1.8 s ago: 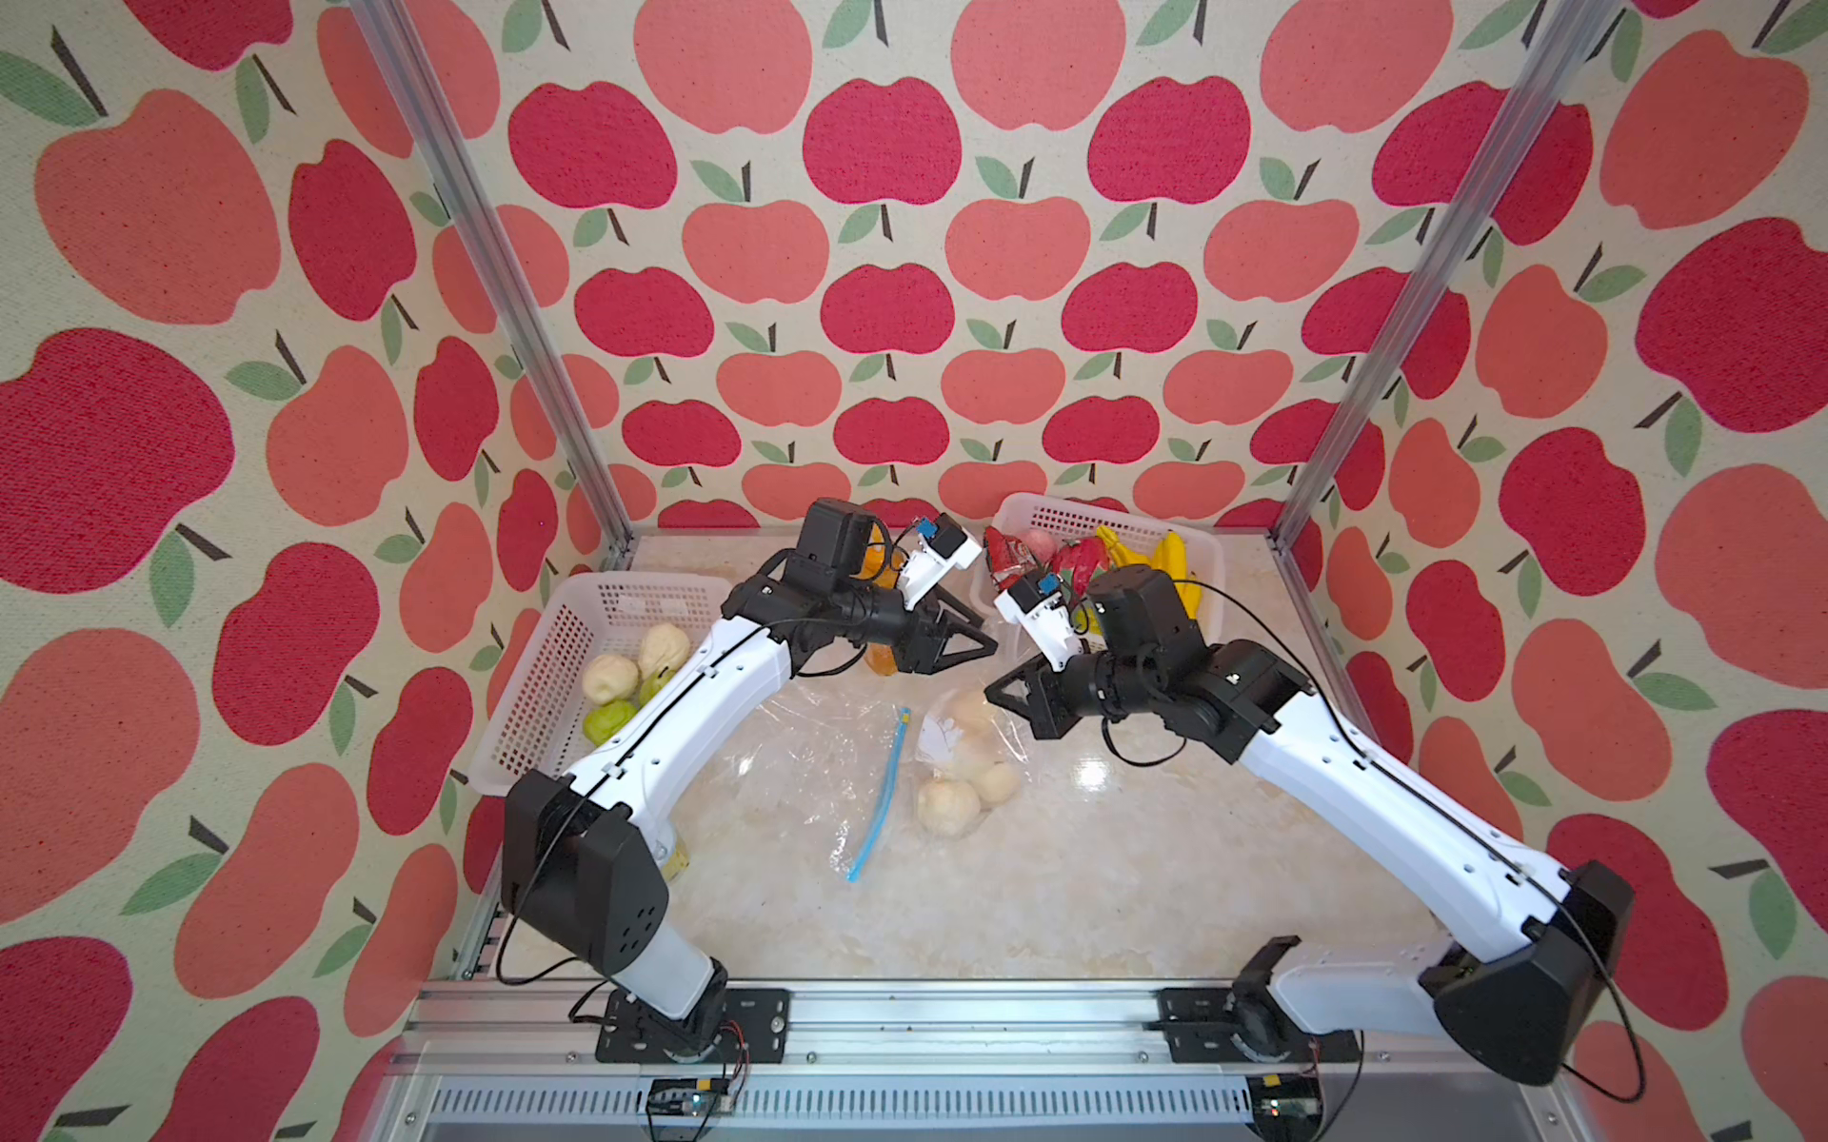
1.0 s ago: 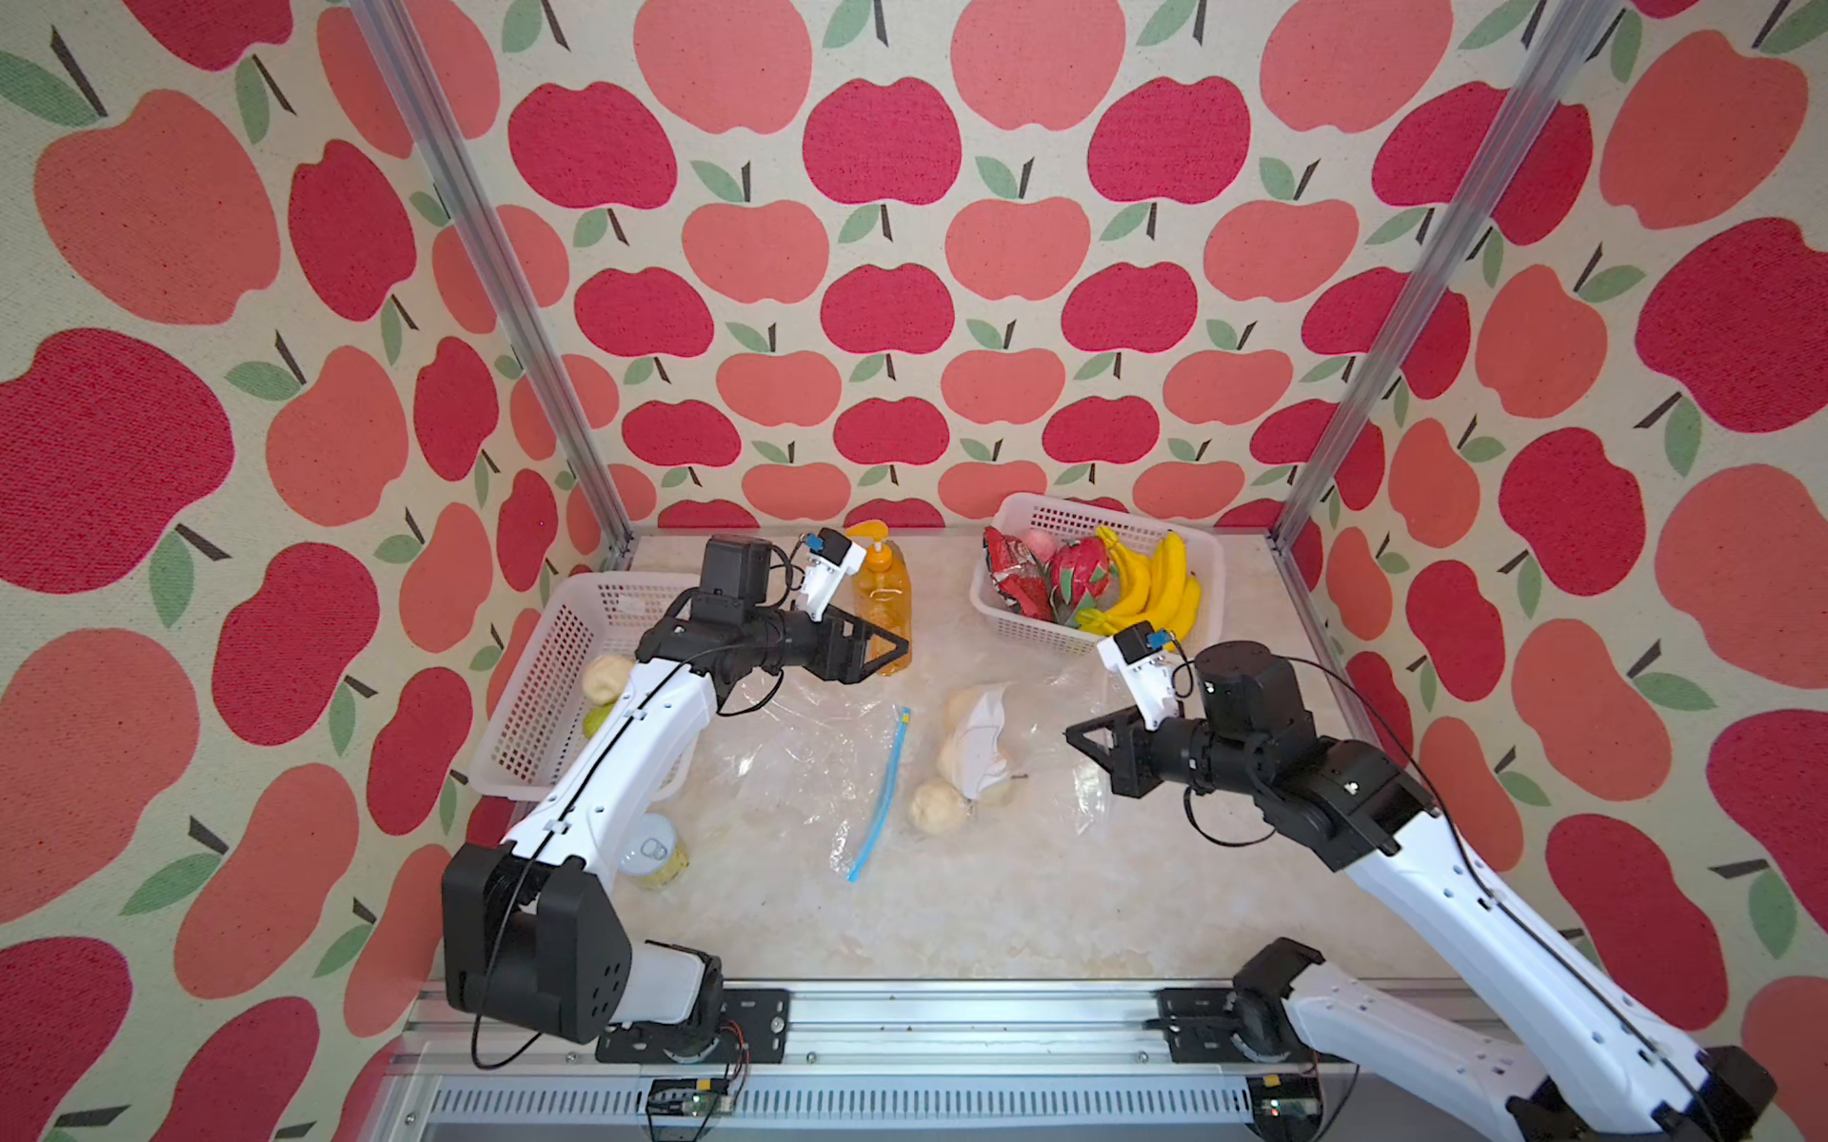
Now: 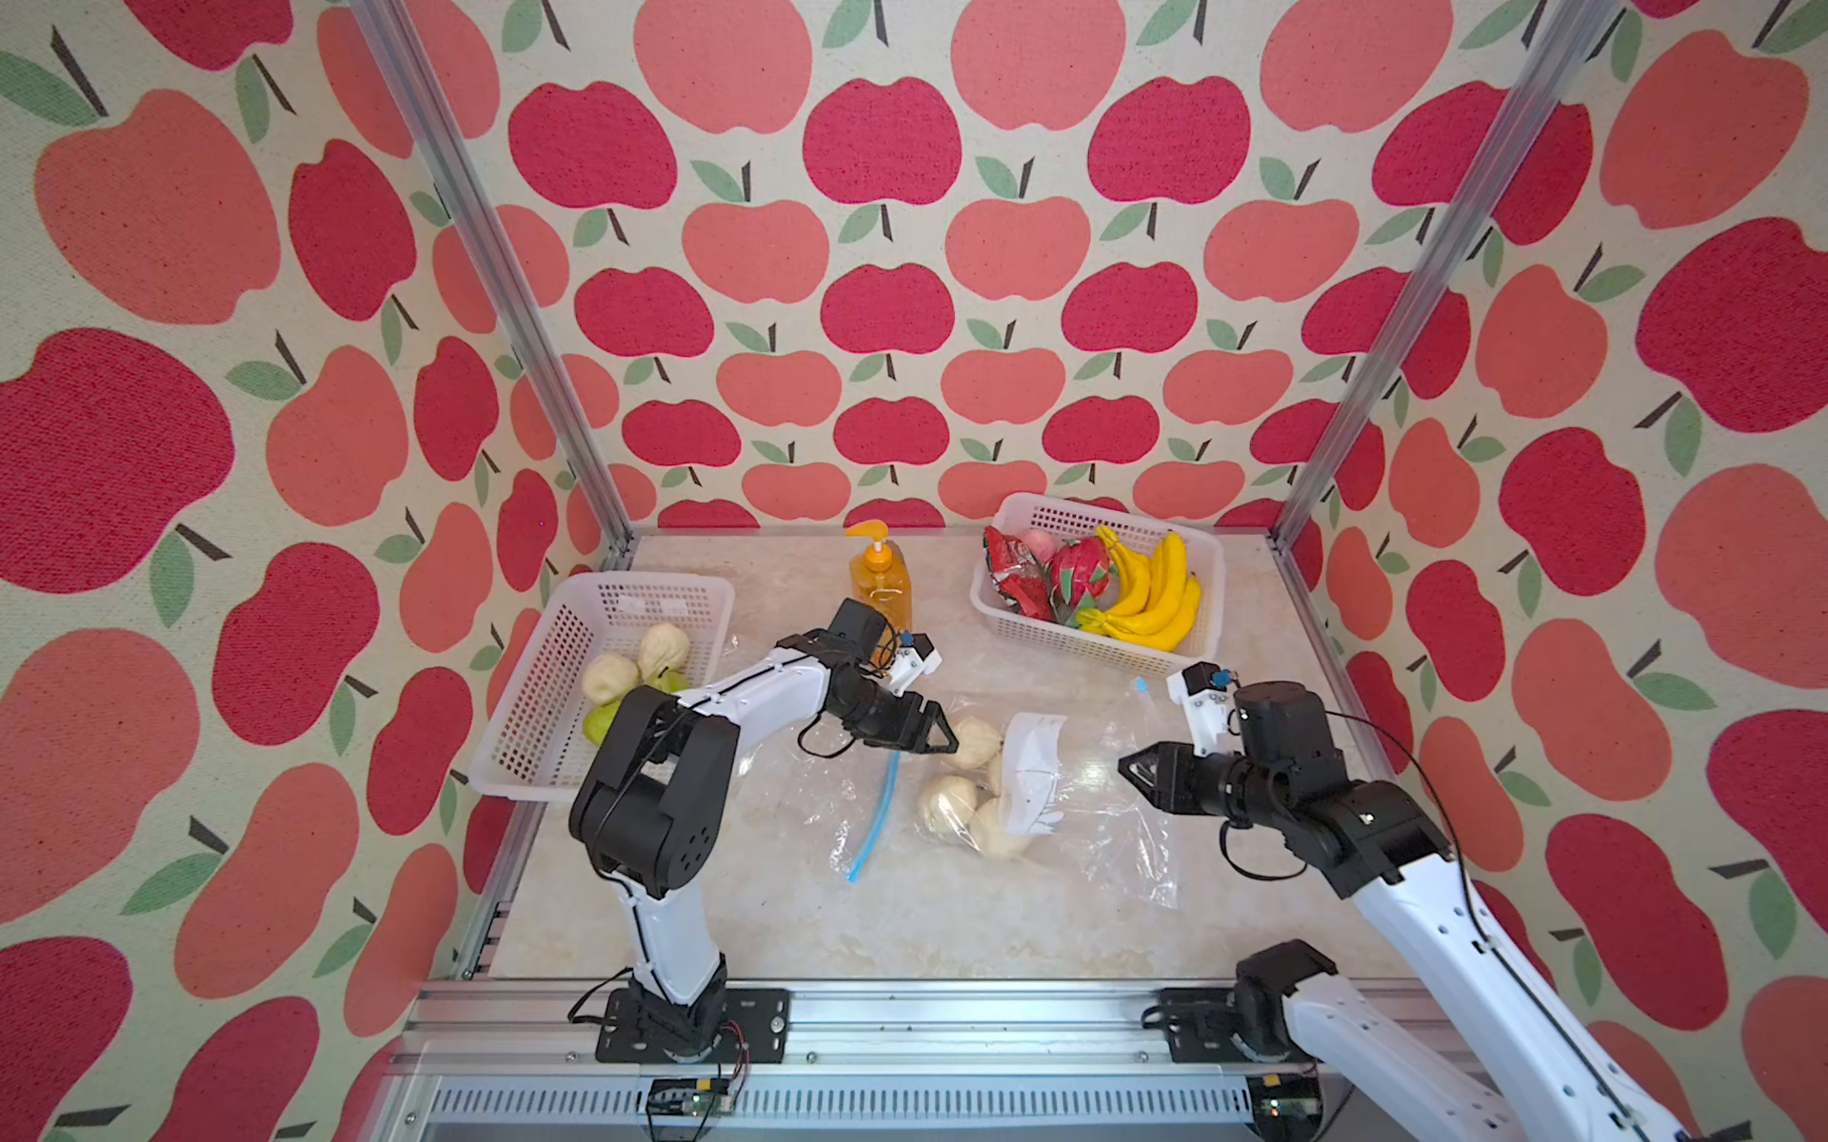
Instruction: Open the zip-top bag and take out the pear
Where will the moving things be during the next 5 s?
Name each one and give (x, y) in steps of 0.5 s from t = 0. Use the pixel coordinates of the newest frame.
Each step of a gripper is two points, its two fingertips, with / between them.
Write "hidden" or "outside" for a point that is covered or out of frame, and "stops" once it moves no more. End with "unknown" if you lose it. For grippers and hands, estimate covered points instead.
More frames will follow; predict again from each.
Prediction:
clear zip-top bag with white label: (1051, 788) (1043, 778) (1035, 767) (1028, 757) (1021, 747) (1014, 742) (1000, 738) (990, 750) stops
pale yellow pear: (1014, 777) (1018, 770) (1022, 764) (1034, 755) (1048, 749) (1060, 757) (1057, 761) (1059, 767) stops
pale yellow pear: (1000, 828) (1004, 818) (1008, 807) (1013, 797) (1016, 787) (1014, 782) (1000, 778) stops
pale yellow pear: (951, 805) (955, 791) (959, 777) (960, 769) (959, 765) (954, 762) (937, 762) stops
robot's left gripper: (922, 744)/(957, 748) (948, 748)/(949, 748) (953, 697)/(954, 697) (939, 692)/(941, 693) (923, 672)/(924, 673) (899, 670)/(901, 671) (870, 676)/(872, 676) (857, 675)/(873, 678) (830, 683)/(875, 691) (879, 655)/(923, 675) (899, 669)/(940, 688)
robot's right gripper: (1120, 765)/(1136, 767) (1131, 769)/(1131, 769) (1118, 769)/(1118, 769) (1105, 753)/(1105, 753) (1099, 736)/(1099, 736) (1091, 733)/(1092, 733) (1084, 725)/(1087, 725) (1080, 728)/(1092, 730) (1113, 731)/(1141, 741) (1116, 789)/(1134, 799) (1104, 788)/(1120, 801)

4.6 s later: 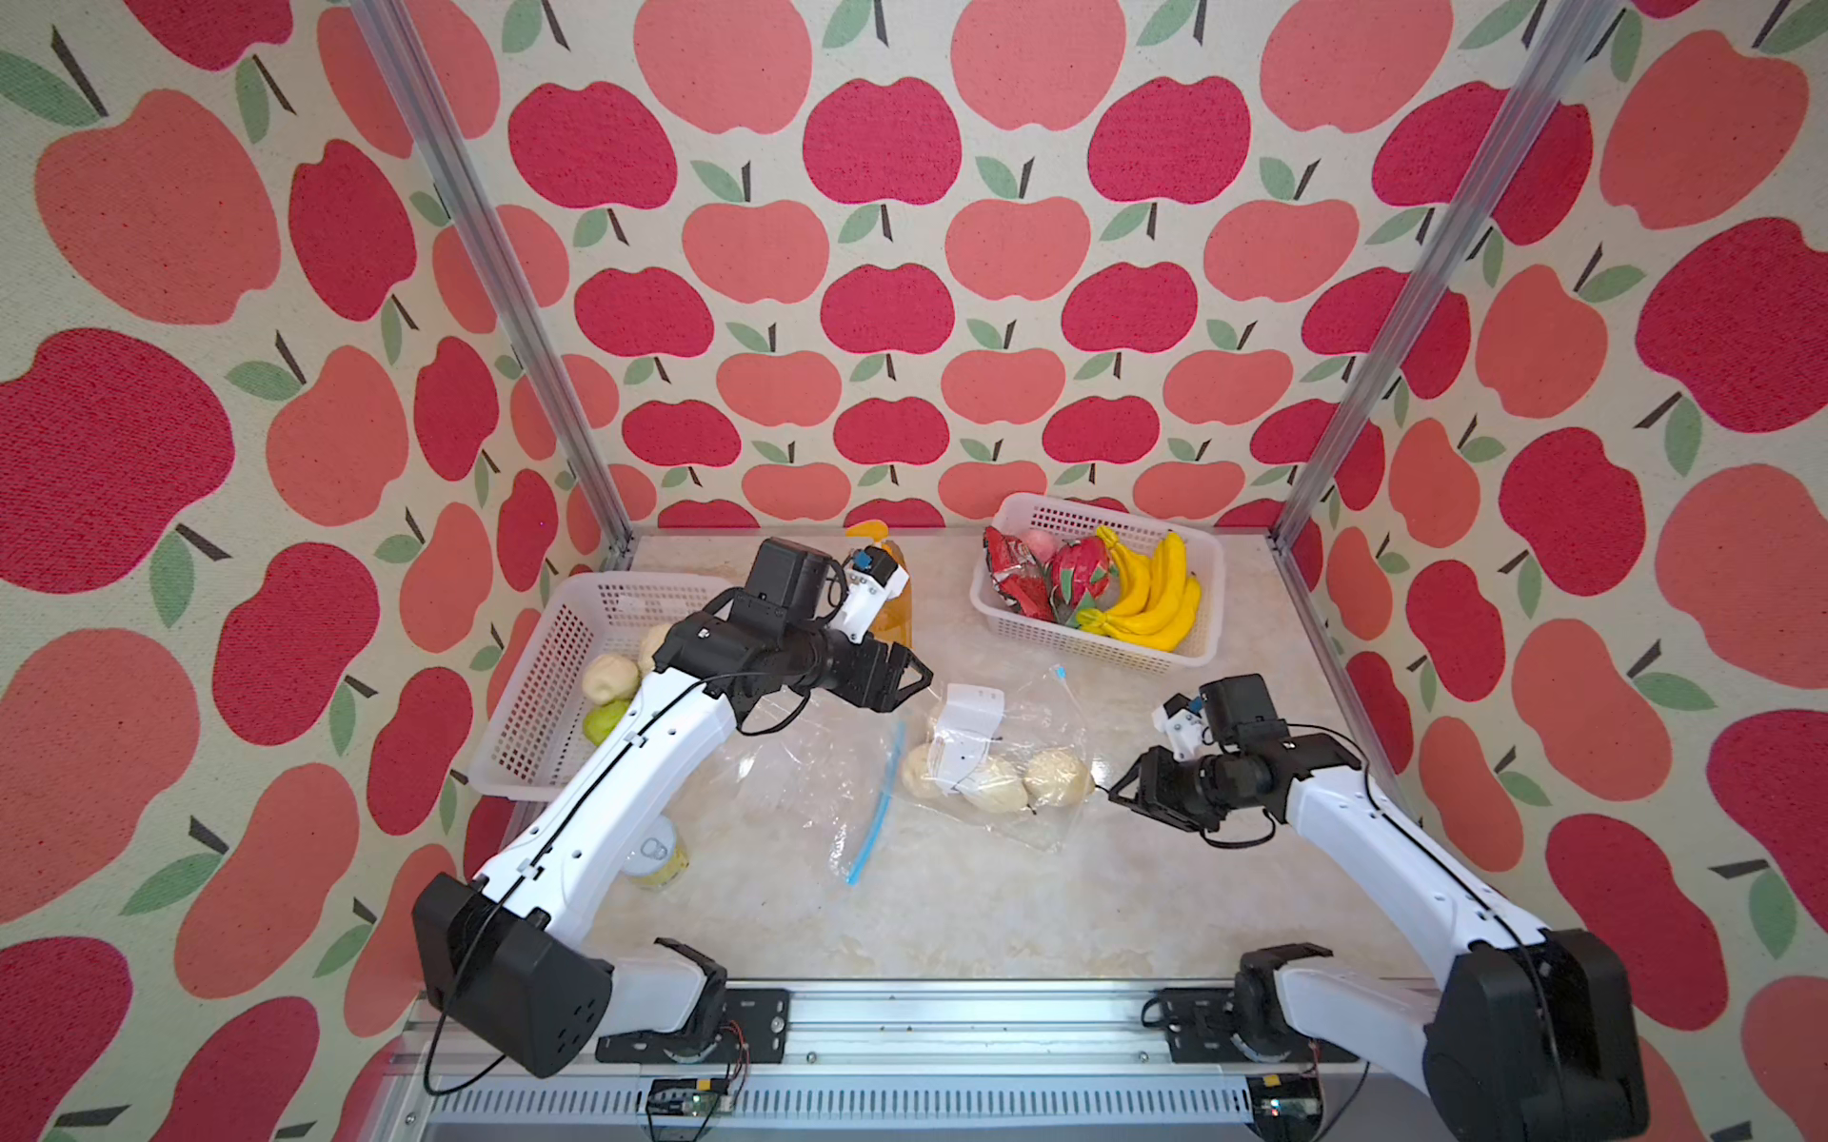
pale yellow pear: (1057, 777) (1057, 777) (1057, 777) (1057, 777) (1057, 777) (1082, 741) (1115, 697) (1124, 667) (1092, 661) (1058, 661) (1003, 639)
robot's left gripper: (886, 659)/(929, 678) (901, 671)/(941, 689) (913, 680)/(953, 698) (927, 692)/(965, 706) (933, 703)/(971, 716) (937, 702)/(977, 718) (956, 639)/(995, 684) (981, 621)/(1006, 685) (1001, 621)/(1017, 694) (1030, 638)/(1044, 711) (1037, 643)/(1049, 691)
robot's right gripper: (1111, 792)/(1131, 804) (1103, 790)/(1119, 803) (1118, 781)/(1127, 794) (1110, 780)/(1116, 792) (1106, 779)/(1111, 788) (1111, 781)/(1111, 781) (1159, 701)/(1160, 702) (1163, 644)/(1164, 644) (1126, 632)/(1126, 632) (1087, 630)/(1087, 630) (1069, 625)/(1076, 625)

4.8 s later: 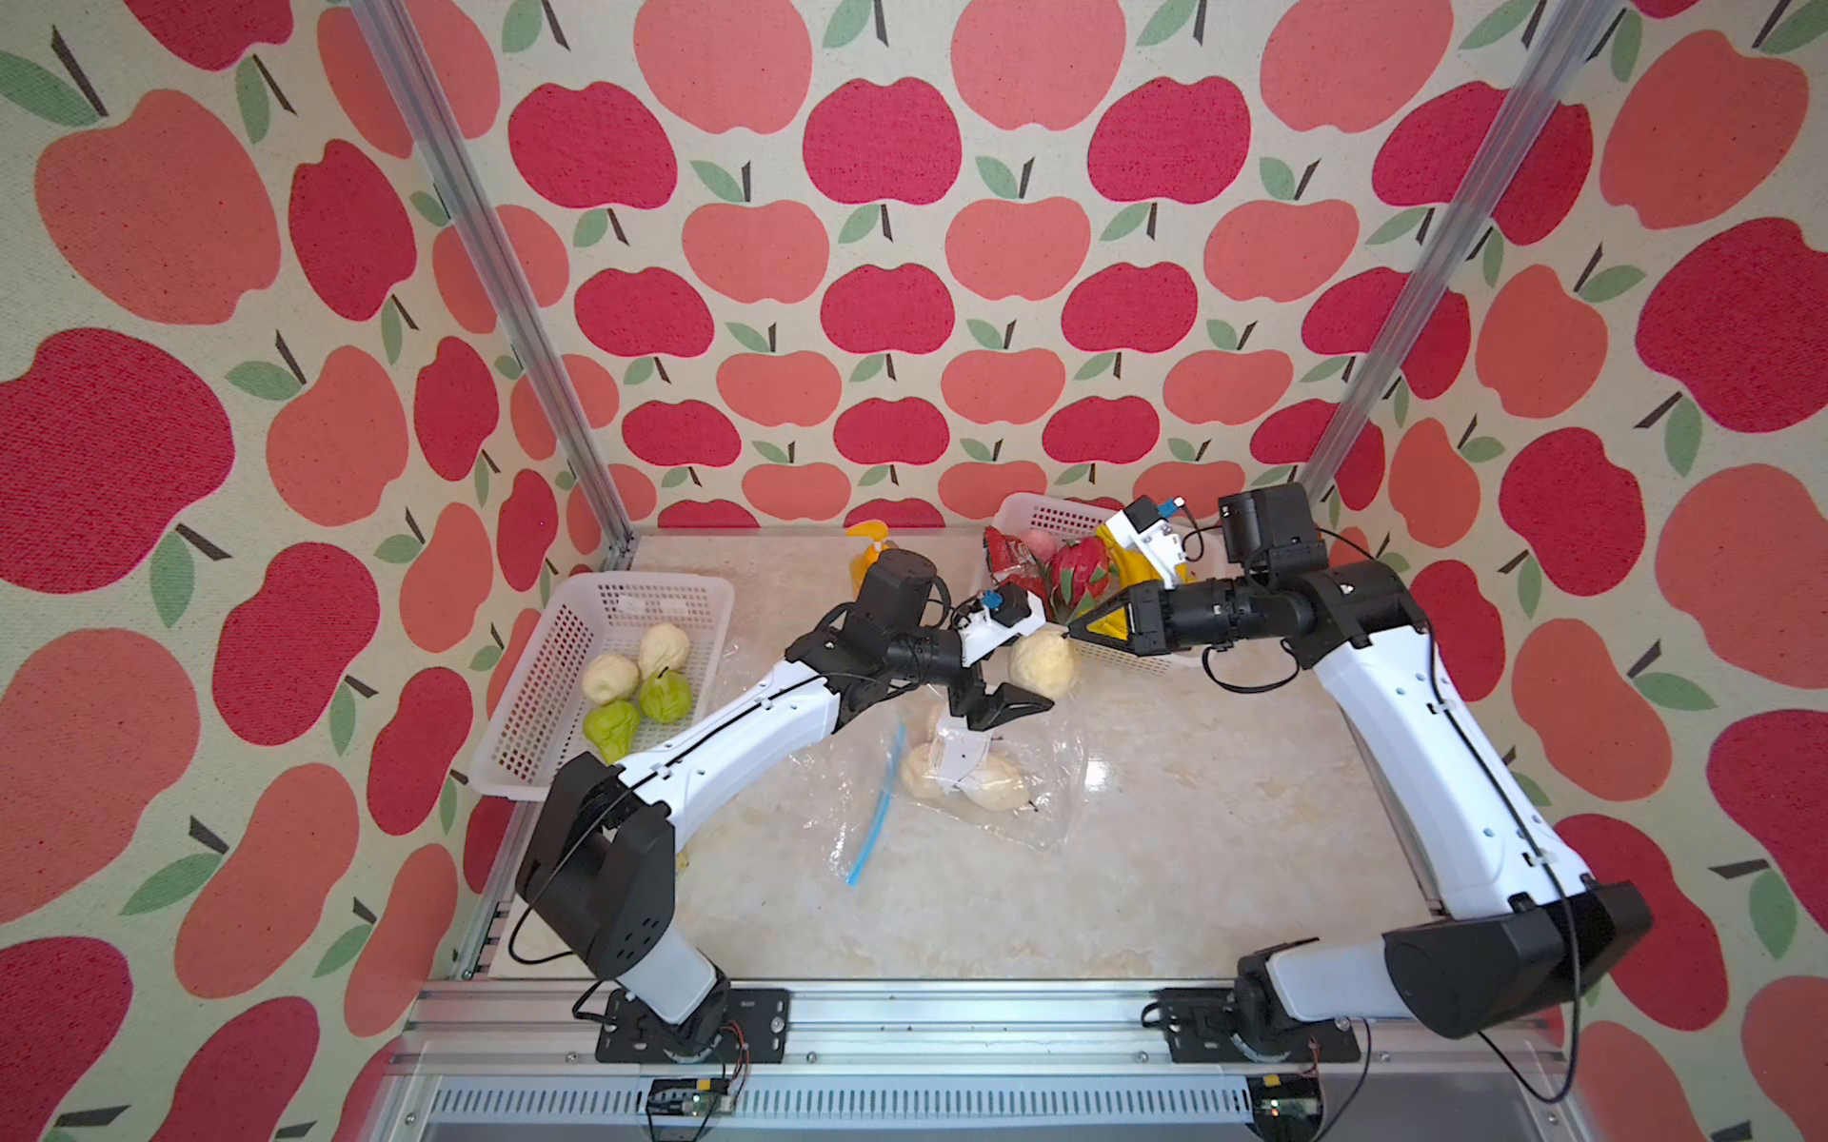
pale yellow pear: (1043, 662) (945, 603) hidden hidden (683, 651) stops
robot's left gripper: (1037, 641)/(1050, 703) (998, 621)/(1016, 664) (720, 566)/(765, 574) (638, 632)/(685, 631) (632, 630)/(699, 625) (816, 587)/(872, 613) (911, 664)/(954, 689) (953, 719)/(983, 733) (967, 772)/(983, 780) (955, 805)/(962, 808) (964, 808)/(970, 810)
robot's right gripper: (1073, 629)/(1074, 630) (1079, 609)/(1108, 616) (1103, 679)/(1139, 687) (1099, 704)/(1134, 711) (1106, 714)/(1139, 724) (1111, 755)/(1118, 760) (1111, 760)/(1113, 762) (1072, 753)/(1073, 754) (1041, 740)/(1051, 744) (1008, 764)/(1033, 768) (984, 774)/(1020, 777)

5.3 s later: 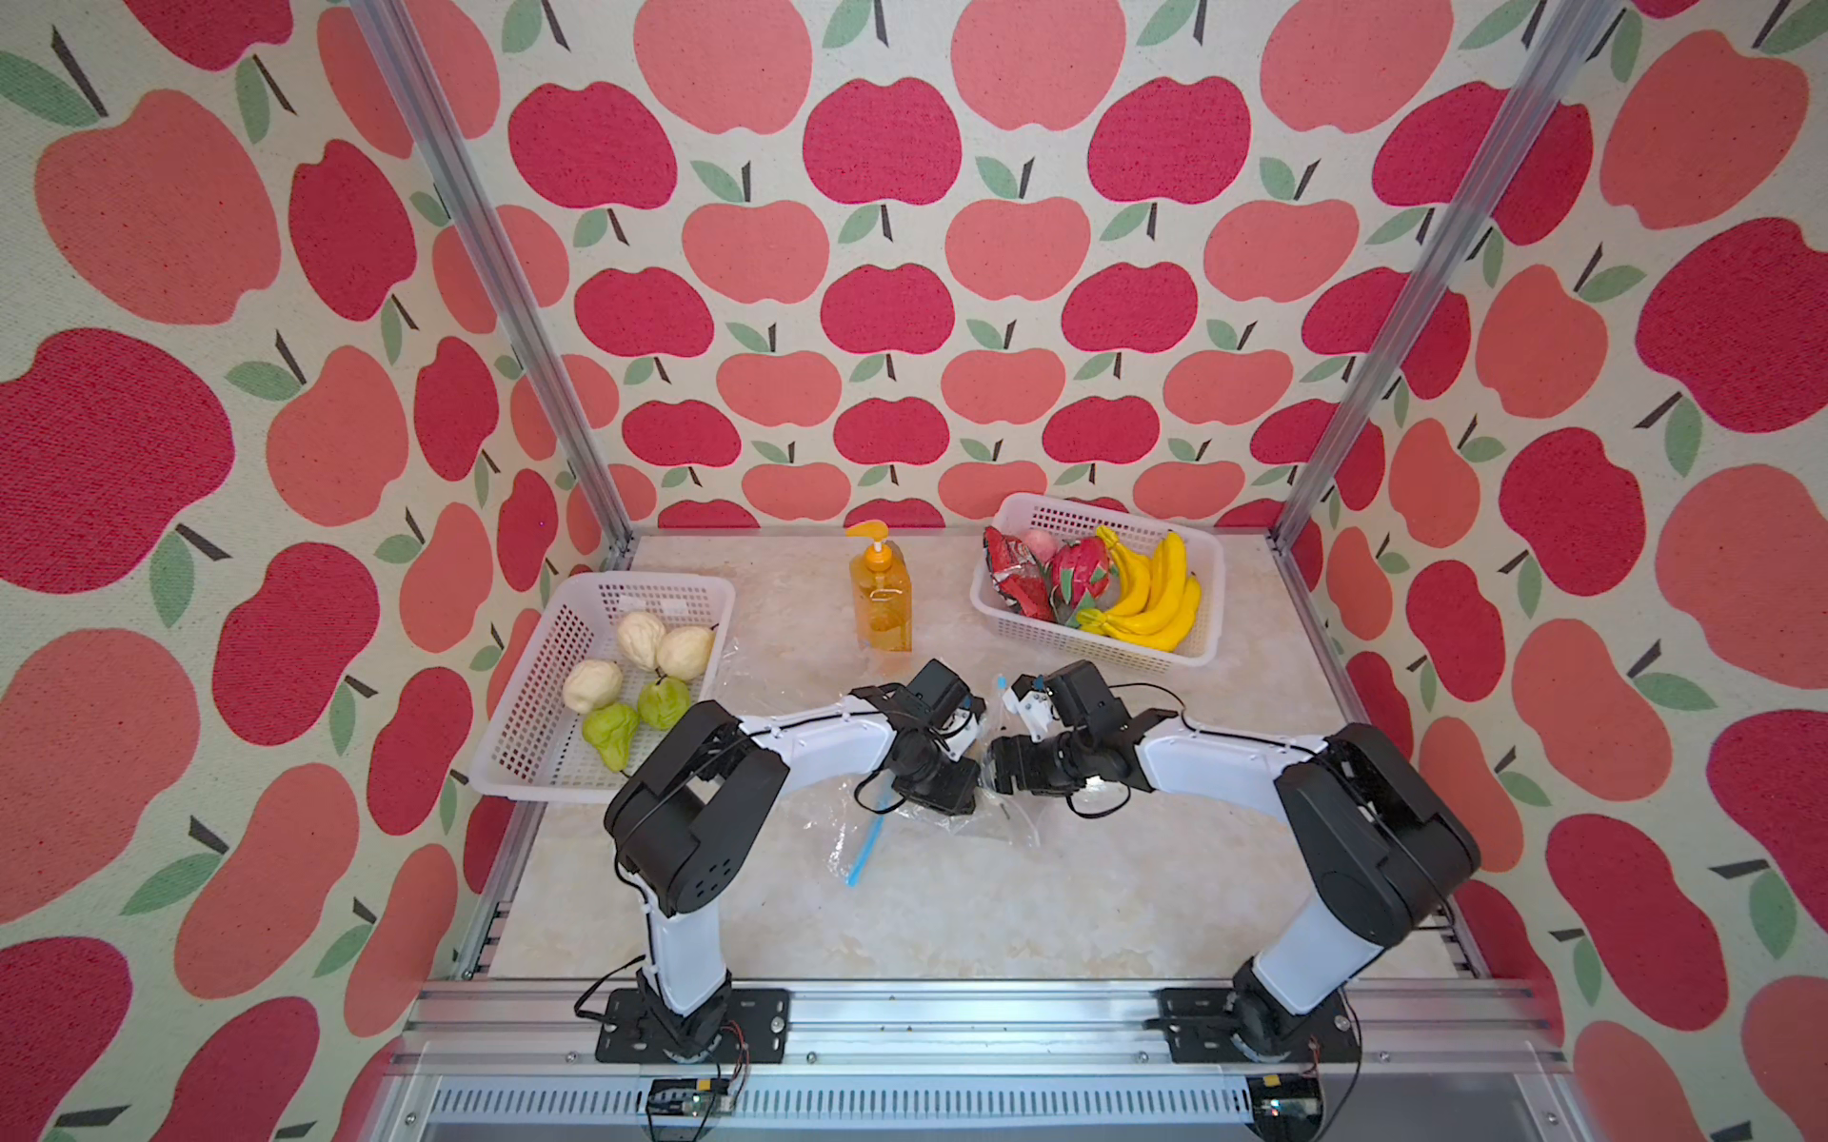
pale yellow pear: (994, 771) (1045, 749) (1096, 728) (1100, 695) (1059, 671) (1033, 653) (1020, 637) (783, 580) hidden (645, 671) (642, 675)
robot's left gripper: (967, 808)/(973, 810) (965, 804)/(971, 806) (962, 800)/(975, 804) (953, 678)/(996, 683) (988, 644)/(1024, 628) (1008, 662)/(1044, 646) (995, 652)/(1018, 640) (758, 594)/(793, 583) (637, 640)/(681, 634) (635, 644)/(702, 640) (812, 648)/(859, 654)
robot's right gripper: (973, 772)/(1011, 777) (1012, 743)/(1047, 751) (1106, 738)/(1141, 750) (1085, 715)/(1112, 711) (1041, 694)/(1060, 672) (1024, 678)/(1044, 654) (1009, 668)/(1039, 638) (1044, 659)/(1081, 662) (1065, 698)/(1106, 712) (1063, 701)/(1111, 717) (1102, 728)/(1114, 734)

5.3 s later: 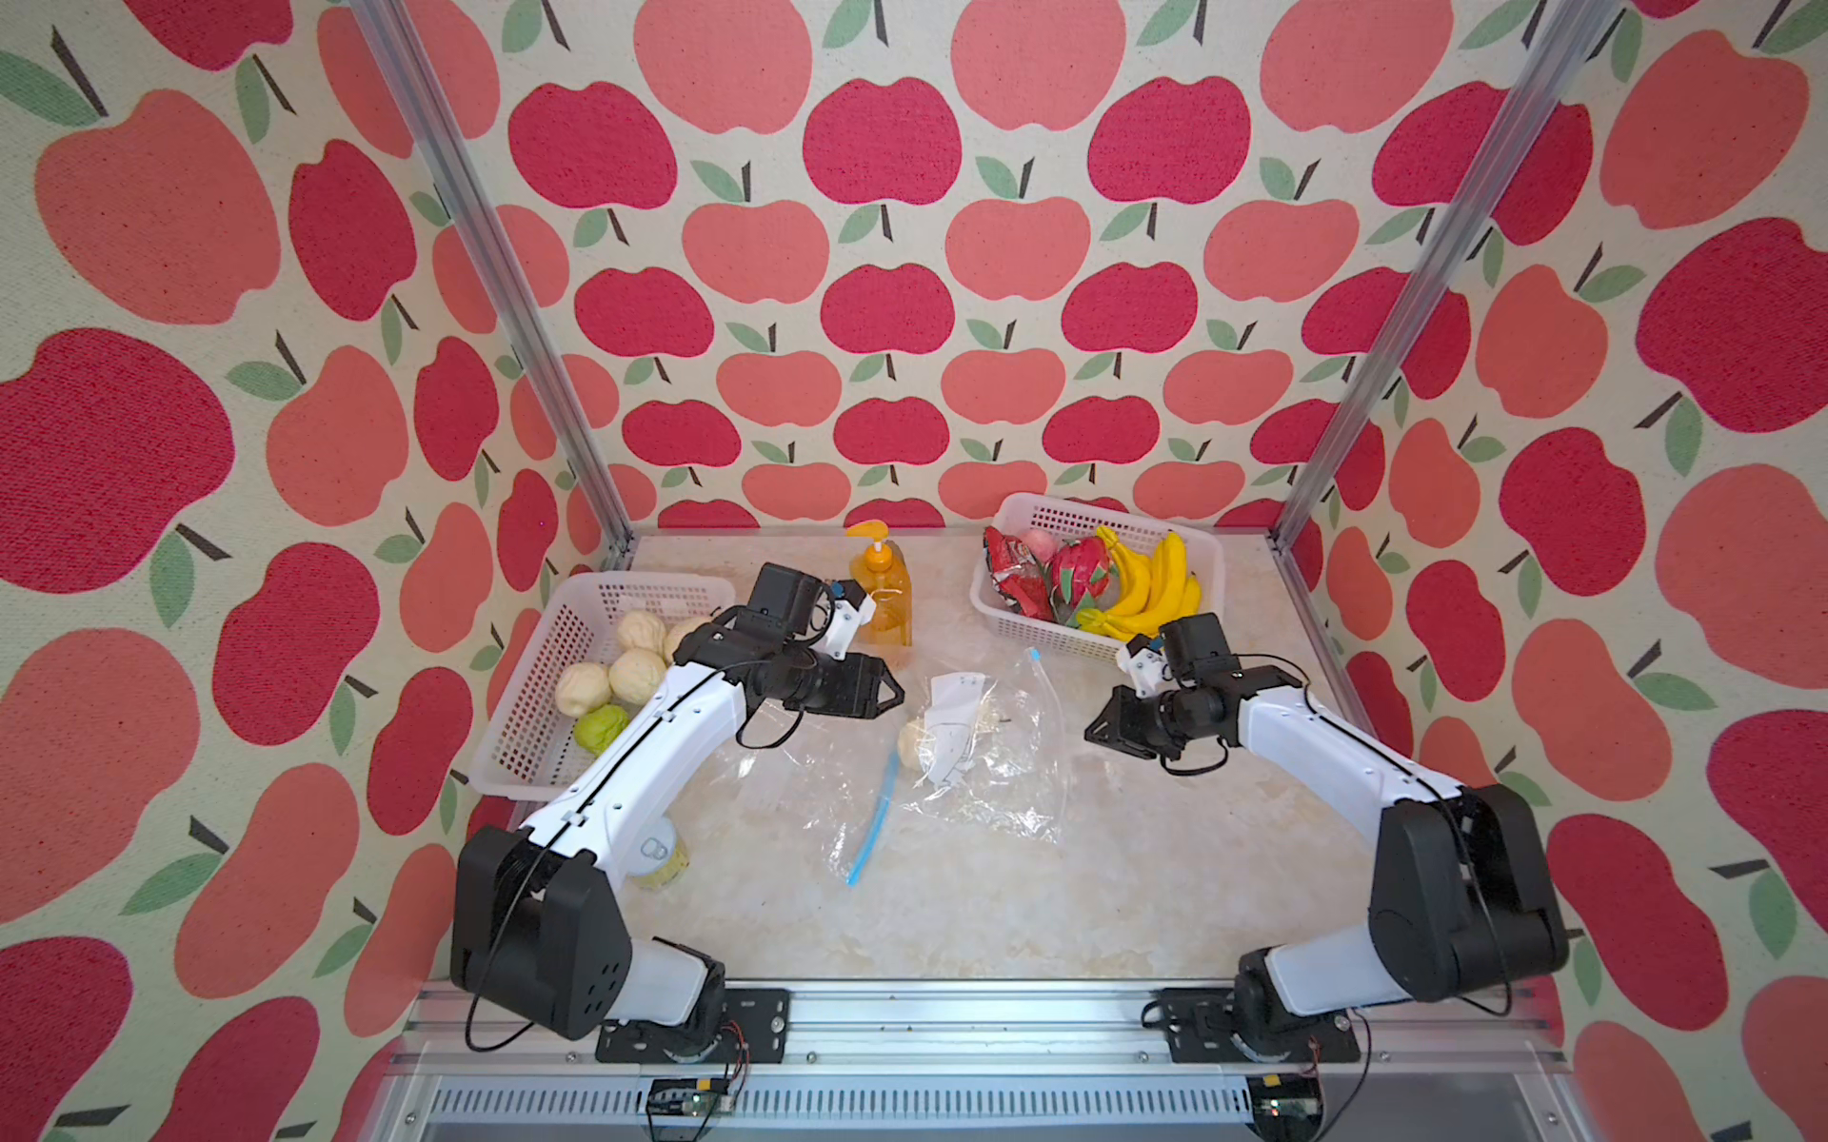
pale yellow pear: (968, 719) (970, 719) (973, 719) (981, 719) (989, 719) (994, 721) (994, 725) (991, 722) (1028, 720) (1075, 718) (1072, 697)
robot's left gripper: (867, 694)/(902, 697) (901, 706)/(934, 707) (882, 690)/(924, 695) (929, 727)/(958, 727) (962, 701)/(971, 702) (956, 716)/(961, 717) (962, 721)/(967, 722) (964, 723)/(968, 724) (957, 723)/(962, 723) (951, 701)/(972, 704) (966, 641)/(1002, 662)
robot's right gripper: (1089, 732)/(1098, 736) (1054, 737)/(1062, 739) (1012, 745)/(1024, 746) (1007, 739)/(1039, 745) (1015, 740)/(1051, 749) (1008, 732)/(1048, 745) (1002, 727)/(1042, 741) (992, 704)/(1023, 717) (1027, 706)/(1060, 718) (1102, 714)/(1135, 727) (1081, 684)/(1106, 694)

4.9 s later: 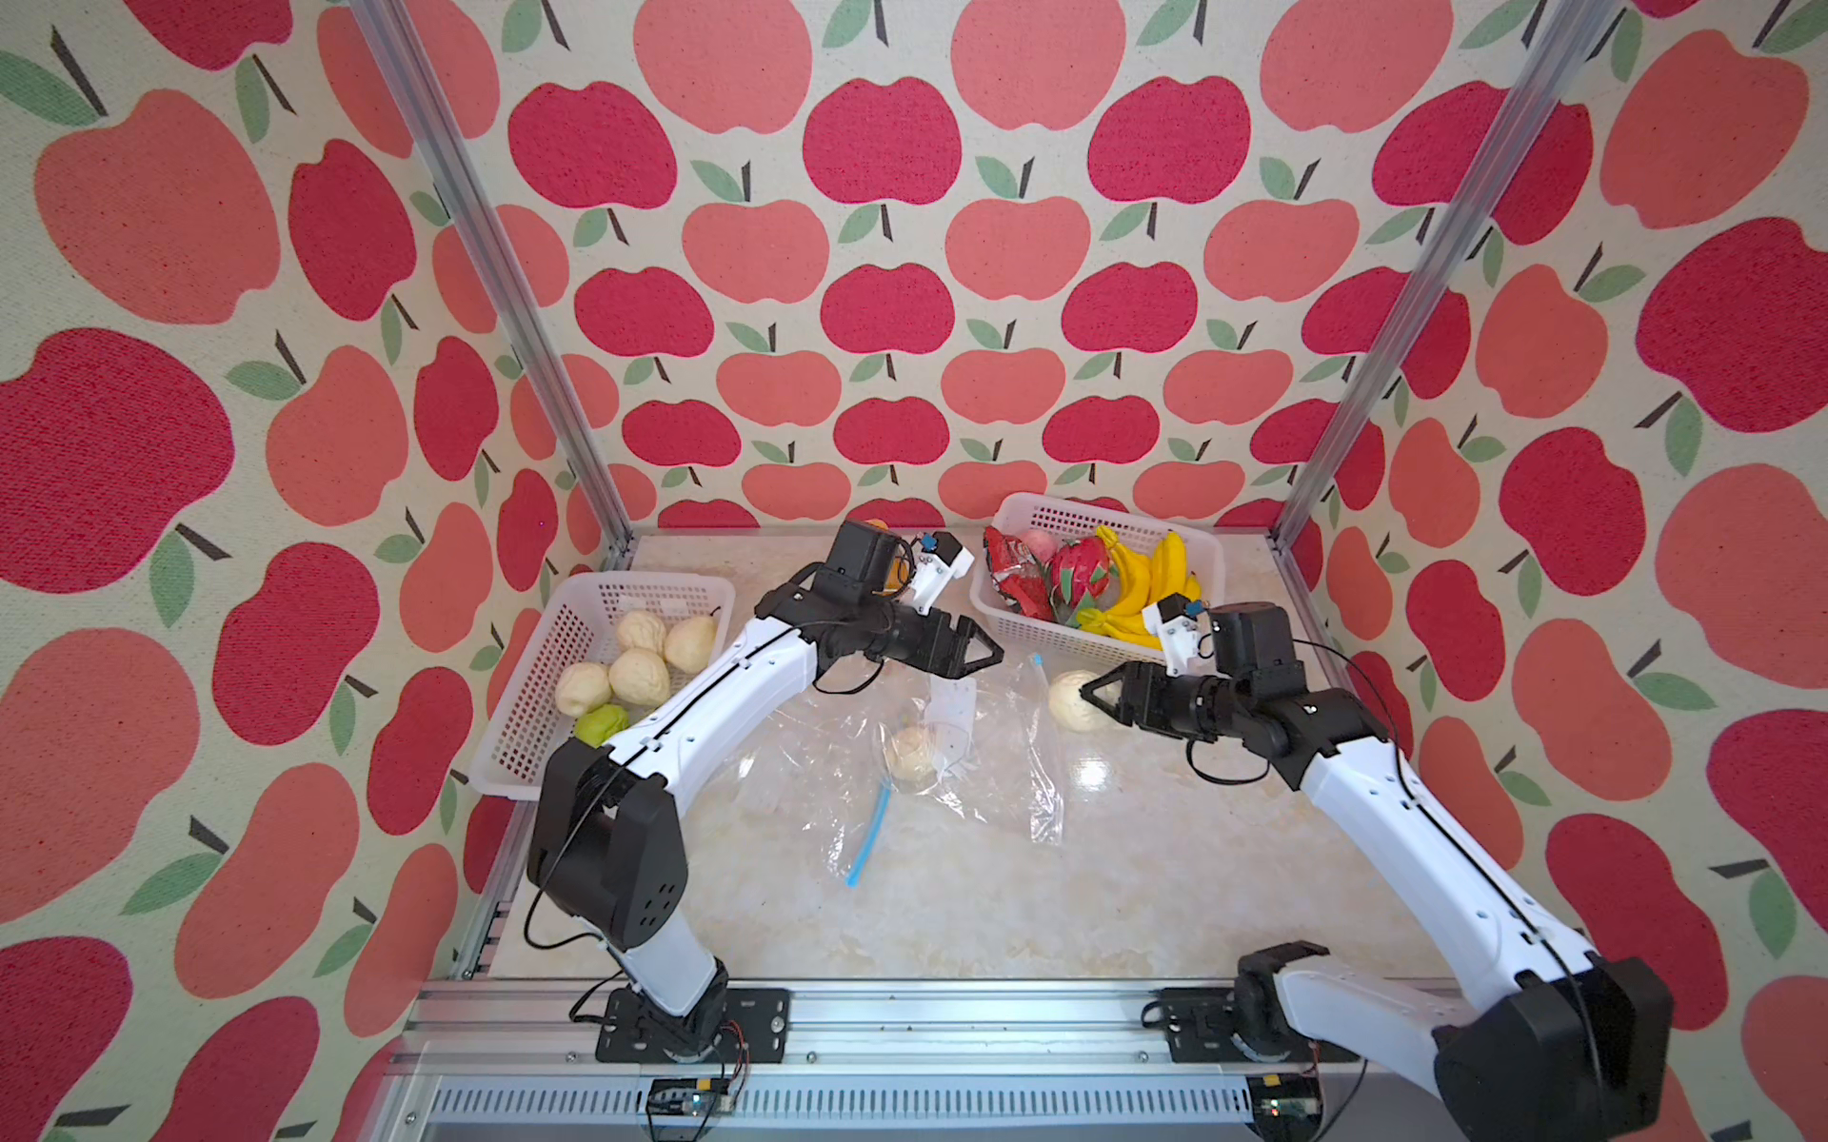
pale yellow pear: (1077, 699) (1053, 687) (1028, 674) (960, 622) (685, 585) (663, 681) (671, 699) hidden (671, 699) stops
robot's left gripper: (963, 644)/(1001, 656) (994, 659)/(1015, 719) (1018, 651)/(1036, 707) (934, 612)/(961, 647) (659, 599)/(708, 604) (635, 655)/(688, 652) (641, 643)/(700, 638) (823, 638)/(853, 644) (899, 697)/(906, 699) (901, 716)/(903, 717) (884, 738)/(886, 739)
robot's right gripper: (1087, 690)/(1113, 699) (1059, 660)/(1076, 666) (1044, 663)/(1058, 667) (1071, 640)/(1102, 652) (1087, 679)/(1127, 693) (1087, 689)/(1127, 703) (1093, 698)/(1128, 711) (1102, 735)/(1121, 743) (1097, 755)/(1105, 759) (1077, 760)/(1084, 764) (1058, 755)/(1065, 759)

